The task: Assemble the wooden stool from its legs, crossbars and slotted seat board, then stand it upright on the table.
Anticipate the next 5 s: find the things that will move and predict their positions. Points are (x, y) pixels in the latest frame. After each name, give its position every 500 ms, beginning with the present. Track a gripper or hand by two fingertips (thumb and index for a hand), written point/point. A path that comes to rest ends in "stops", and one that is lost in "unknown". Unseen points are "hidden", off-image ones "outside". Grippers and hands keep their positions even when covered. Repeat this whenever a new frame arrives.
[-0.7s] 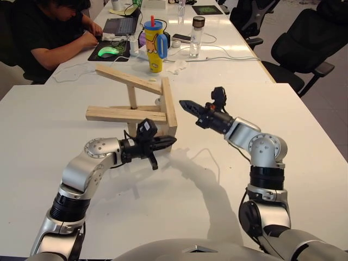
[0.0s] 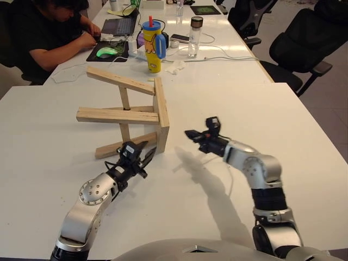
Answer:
wooden stool: (132, 113) (124, 107) (126, 105) (126, 107) (124, 108) (113, 99) (96, 85) (83, 80) (79, 82) stops
left gripper: (148, 141)/(156, 147) (129, 139)/(140, 145) (129, 133)/(143, 138) (137, 135)/(153, 142) (142, 132)/(158, 138) (121, 109)/(133, 114) (85, 75)/(90, 83) (70, 66)/(72, 76) (85, 87)/(86, 94) (77, 95)/(93, 92) (68, 79)/(88, 81)
right gripper: (184, 132)/(185, 130) (168, 133)/(169, 131) (170, 136)/(171, 134) (171, 138)/(171, 136) (171, 136)/(171, 135) (173, 134)/(173, 132) (176, 131)/(177, 130) (178, 130)/(179, 128) (178, 132)/(179, 130) (177, 136)/(178, 134) (176, 136)/(177, 134)
human hand on the left: (94, 40)/(97, 44) (97, 39)/(100, 43) (101, 39)/(104, 42) (98, 39)/(101, 42) stops
human hand on the right: (93, 35)/(99, 36) (96, 34)/(102, 36) (100, 34)/(106, 35) (97, 34)/(103, 35) stops

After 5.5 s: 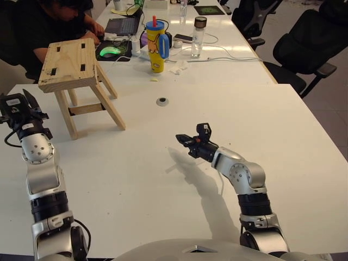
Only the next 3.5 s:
wooden stool: (79, 82) (116, 67) (129, 66) stops
left gripper: (3, 93)/(23, 89) (129, 98)/(144, 101) (129, 96)/(145, 97) (135, 85)/(140, 84) (142, 78)/(144, 78) (145, 82)/(147, 81) (148, 85)/(150, 84) (150, 86)/(152, 86)
right gripper: (176, 136)/(176, 135) (172, 136)/(173, 134) (176, 130)/(177, 128) (191, 101)/(192, 100) (200, 80)/(202, 79) (195, 81)/(197, 81) (190, 83)/(193, 83) (188, 84)/(190, 84)
human hand on the left: (97, 39)/(100, 42) (102, 38)/(105, 41) (98, 37)/(101, 40) (95, 36)/(98, 39) (95, 35)/(98, 38) (95, 40)/(98, 42) (95, 44)/(98, 46) (95, 46)/(98, 49)

